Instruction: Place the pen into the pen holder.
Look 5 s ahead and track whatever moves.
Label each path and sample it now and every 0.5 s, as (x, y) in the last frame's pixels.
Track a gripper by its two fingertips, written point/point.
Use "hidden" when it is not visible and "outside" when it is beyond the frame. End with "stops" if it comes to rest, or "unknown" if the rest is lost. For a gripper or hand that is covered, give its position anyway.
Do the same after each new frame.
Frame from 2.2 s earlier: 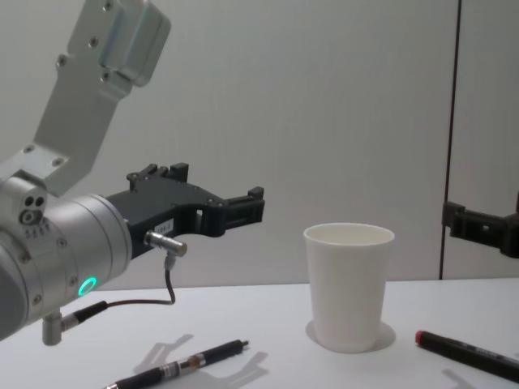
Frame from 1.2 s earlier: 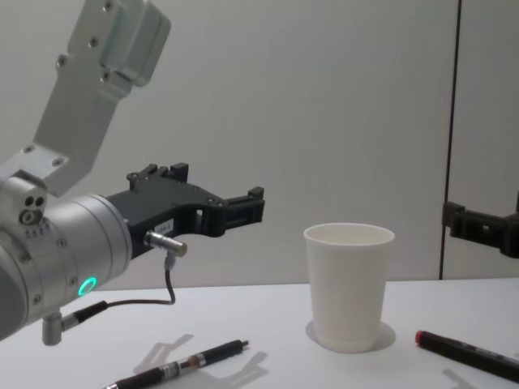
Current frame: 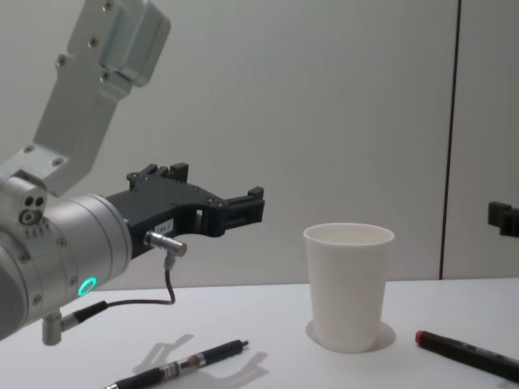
right gripper: (496, 213)/(517, 205) (503, 243)/(517, 232) (512, 280)/(517, 265) (517, 311)/(517, 291) (508, 331)/(517, 307) (488, 346)/(517, 320) (468, 364)/(517, 338) (461, 371)/(517, 343) (459, 371)/(517, 344) (459, 371)/(517, 344) (460, 369)/(511, 346)

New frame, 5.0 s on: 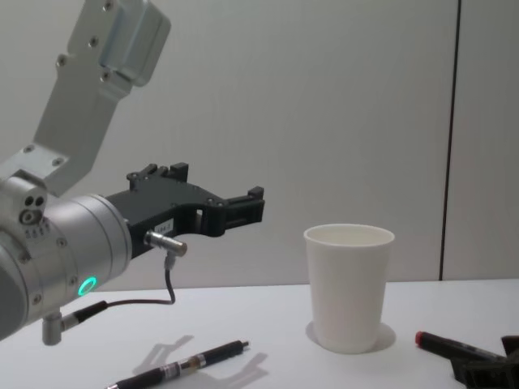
black marker with red ends: (482, 360) (482, 360) (486, 361) (488, 349) (489, 333) (508, 275) (517, 188) (479, 134) (433, 125) (396, 135) (366, 148)
right gripper: (460, 369)/(511, 346) (465, 367)/(507, 347) (476, 361)/(499, 350) (478, 346)/(497, 339) (478, 329)/(497, 323) (500, 270)/(517, 263) (512, 184)/(517, 179) (467, 124)/(486, 119) (418, 111)/(438, 106) (382, 122)/(401, 116) (352, 136)/(369, 130)

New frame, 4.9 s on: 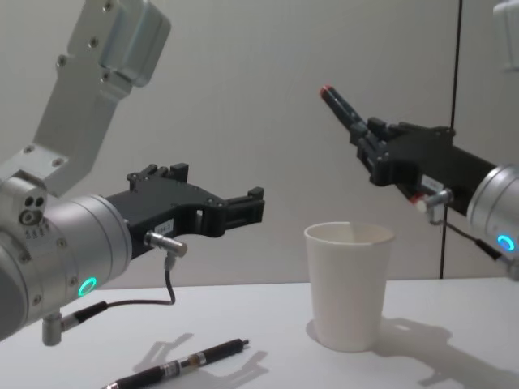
black marker with red ends: (371, 145) (343, 160) (328, 172) (352, 243) (351, 260) (347, 263) (356, 263) stops
right gripper: (357, 133)/(375, 126) (331, 149)/(348, 142) (315, 160)/(332, 153) (297, 169)/(340, 152) (309, 156)/(364, 137) (330, 140)/(393, 121) (361, 135)/(427, 121) (396, 161)/(465, 149) (435, 196)/(508, 185) (451, 213)/(517, 204) (451, 213)/(517, 204)

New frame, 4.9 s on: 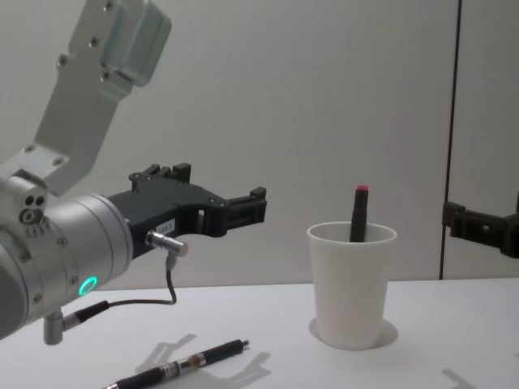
left gripper: (184, 170)/(259, 194) (184, 171)/(257, 194) (174, 190)/(244, 215) (165, 212)/(231, 239) (158, 249)/(220, 278) (152, 286)/(209, 318) (145, 310)/(199, 341) (141, 329)/(193, 361) (144, 339)/(195, 372) (146, 343)/(198, 377) (147, 347)/(199, 380)

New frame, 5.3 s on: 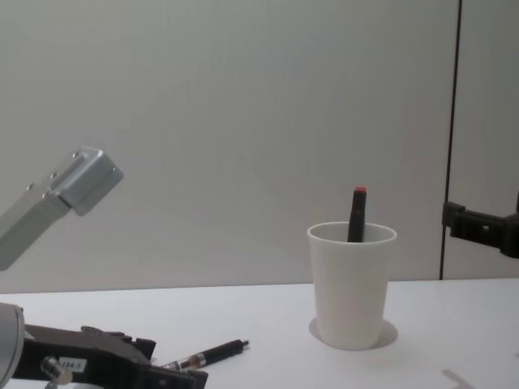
black retractable pen: (174, 369) (174, 369) (174, 369) (176, 369) (179, 369) (181, 369) (169, 316) (158, 248) (169, 172) (222, 134) (292, 133)
left gripper: (148, 348)/(200, 382) (148, 349)/(200, 383) (148, 350)/(200, 383) (156, 355)/(193, 377) (163, 360)/(183, 372) (166, 362)/(179, 370) (158, 308)/(171, 314) (148, 241)/(162, 245) (156, 166)/(171, 170) (207, 130)/(223, 133) (276, 129)/(293, 132)

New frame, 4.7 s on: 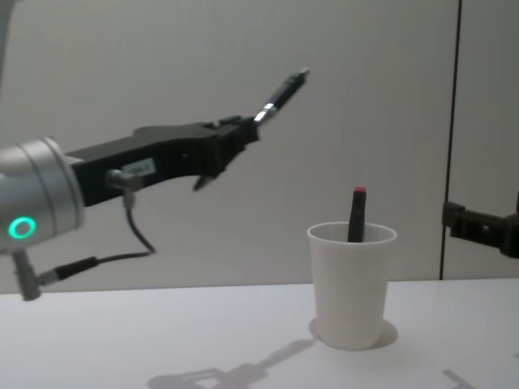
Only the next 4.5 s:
black retractable pen: (251, 130) (319, 135) (345, 139) (352, 140) stops
left gripper: (235, 126)/(252, 129) (302, 130)/(319, 135) (328, 134)/(345, 139) (336, 135)/(352, 140) stops
right gripper: (451, 213)/(517, 204) (451, 213)/(517, 204) (451, 213)/(517, 204) (454, 211)/(517, 205) (458, 196)/(517, 203) (457, 158)/(517, 186) (448, 108)/(500, 158) (429, 86)/(473, 147) (407, 71)/(447, 141) (373, 73)/(416, 143)

